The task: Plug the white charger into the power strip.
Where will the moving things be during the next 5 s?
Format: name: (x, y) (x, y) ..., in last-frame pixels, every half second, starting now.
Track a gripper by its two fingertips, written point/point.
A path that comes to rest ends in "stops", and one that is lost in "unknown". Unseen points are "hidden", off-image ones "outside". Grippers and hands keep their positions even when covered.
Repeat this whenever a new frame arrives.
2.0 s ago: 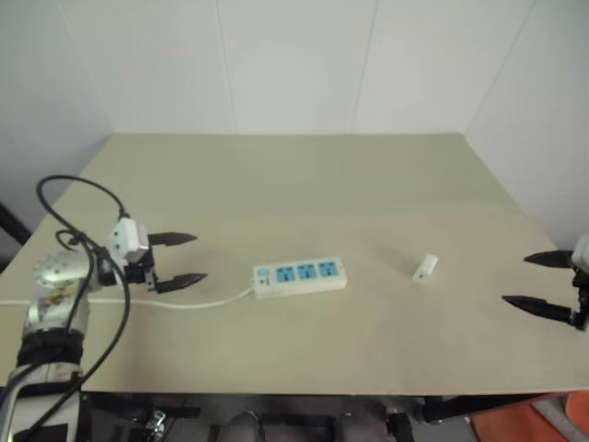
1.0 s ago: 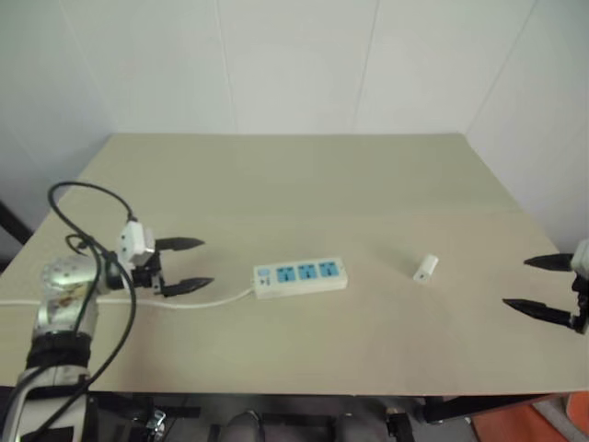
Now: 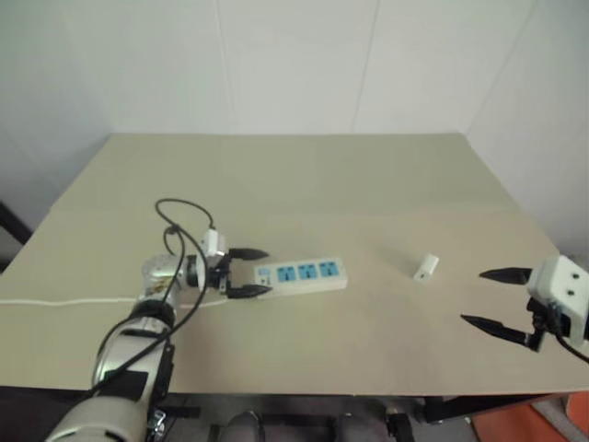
white power strip with blue sockets: (300, 278) (300, 278) (300, 278) (302, 281) (309, 289) (312, 293) (310, 293) stops
white charger: (425, 268) (425, 268) (425, 268) (425, 268) (428, 269) (425, 268) (423, 268) (420, 268) (419, 266) (417, 264) (380, 222)
left gripper: (270, 255)/(273, 288) (273, 263)/(280, 297) (278, 262)/(283, 294) (279, 266)/(283, 295) (285, 271)/(289, 302) (289, 275)/(291, 307) (287, 275)/(289, 307) (284, 275)/(287, 307) stops
right gripper: (479, 275)/(460, 315) (481, 278)/(462, 319) (483, 278)/(463, 319) (481, 271)/(461, 311) (465, 237)/(455, 278) (425, 245)/(444, 280) (410, 260)/(438, 281) (400, 262)/(431, 280) (403, 267)/(425, 276) (405, 267)/(421, 274) (372, 212)/(368, 229)

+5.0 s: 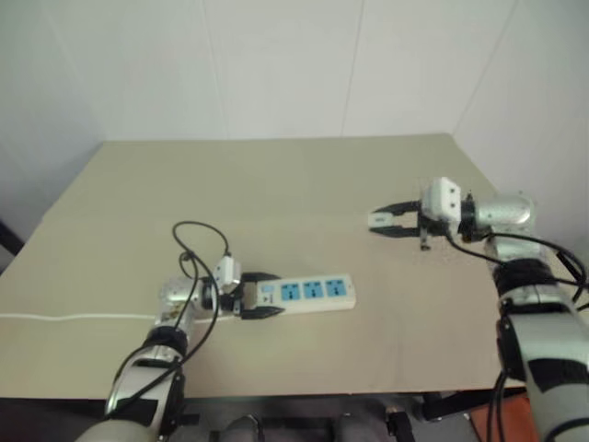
white charger: (380, 222) (355, 206) (317, 251) (294, 271) (290, 274) stops
right gripper: (372, 212)/(368, 229) (354, 192)/(342, 208) (311, 235)/(305, 252) (286, 255)/(282, 274) (283, 261)/(278, 277) stops

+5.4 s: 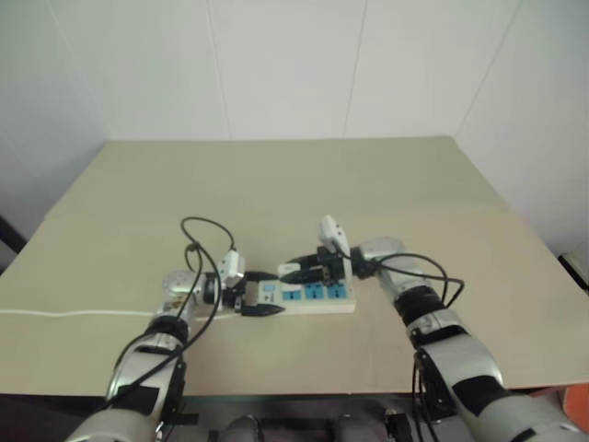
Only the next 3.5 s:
left gripper: (280, 277)/(286, 309) (279, 278)/(285, 310) (278, 279)/(283, 311) (278, 280)/(284, 312) (280, 280)/(285, 315) (270, 269)/(270, 309) (241, 262)/(239, 305) (220, 262)/(220, 305)
right gripper: (284, 263)/(279, 279) (283, 265)/(278, 281) (282, 267)/(277, 284) (283, 268)/(279, 294) (285, 269)/(283, 303) (312, 261)/(314, 298) (381, 256)/(384, 296) (432, 260)/(434, 303)

